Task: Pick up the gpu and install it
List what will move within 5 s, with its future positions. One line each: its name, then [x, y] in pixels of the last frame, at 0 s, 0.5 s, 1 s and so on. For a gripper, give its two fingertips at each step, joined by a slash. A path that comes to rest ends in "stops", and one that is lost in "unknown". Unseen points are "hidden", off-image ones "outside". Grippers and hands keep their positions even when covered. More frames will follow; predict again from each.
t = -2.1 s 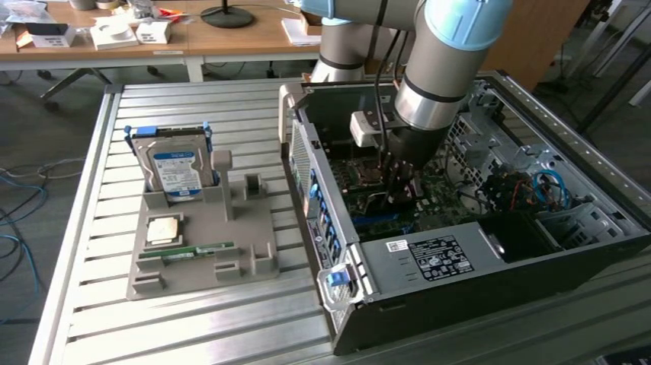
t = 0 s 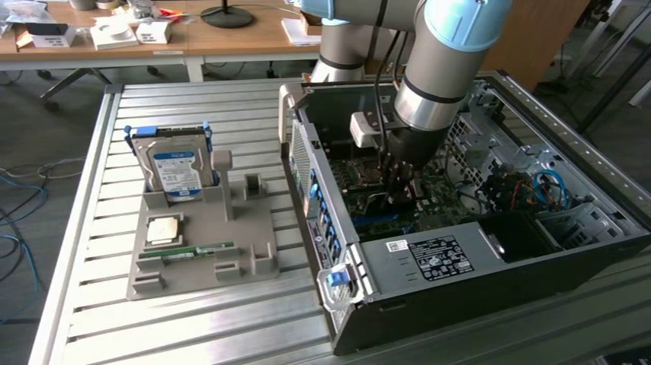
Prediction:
gripper: [384, 196]/[387, 204] [384, 196]/[387, 204] [384, 196]/[387, 204] [384, 196]/[387, 204] [384, 197]/[387, 204] [383, 194]/[388, 206] [384, 191]/[389, 203] [385, 188]/[390, 200] [387, 184]/[392, 196] [389, 179]/[394, 190] [390, 174]/[395, 186]

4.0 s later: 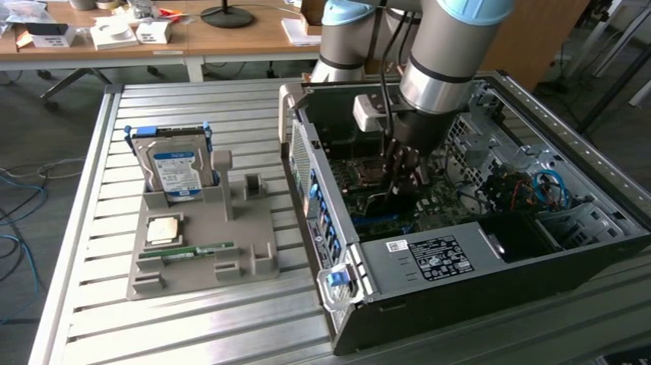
gripper: [387, 184]/[392, 196] [389, 179]/[394, 190] [390, 174]/[395, 186] [392, 169]/[397, 181] [394, 163]/[399, 175] [396, 158]/[401, 169] [397, 153]/[403, 165] [398, 150]/[404, 161] stops

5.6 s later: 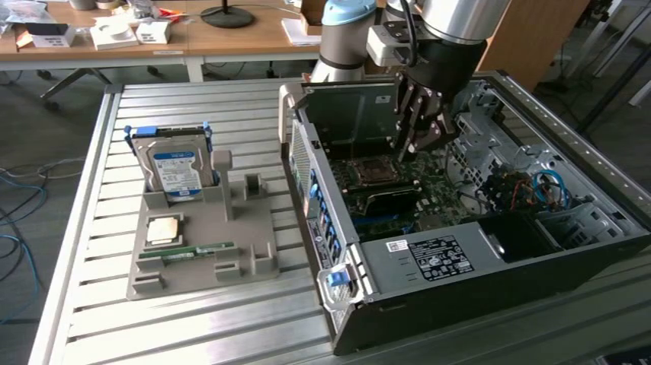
gripper: [400, 146]/[406, 158] [398, 143]/[408, 161] [396, 136]/[411, 165] [396, 133]/[413, 166] [396, 133]/[413, 166] [397, 139]/[410, 163] [399, 144]/[407, 159] [401, 149]/[404, 155] [402, 152]/[403, 152] stops

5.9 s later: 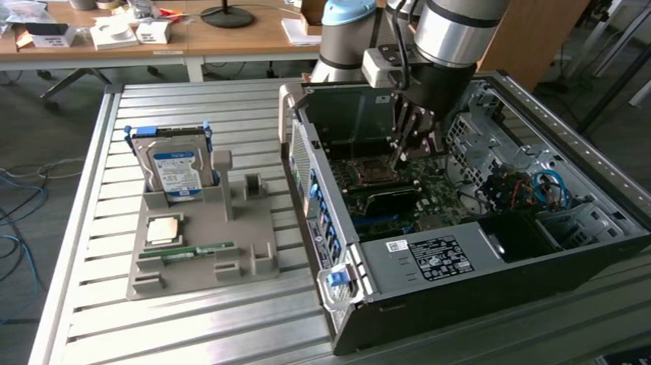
gripper: [398, 165]/[398, 165] [396, 169]/[397, 169] [395, 171]/[396, 172] [394, 172]/[394, 173] [391, 173]/[391, 174] [390, 176]/[390, 177] [388, 180]/[389, 181] [387, 180]/[387, 180] [385, 180]/[385, 181] stops

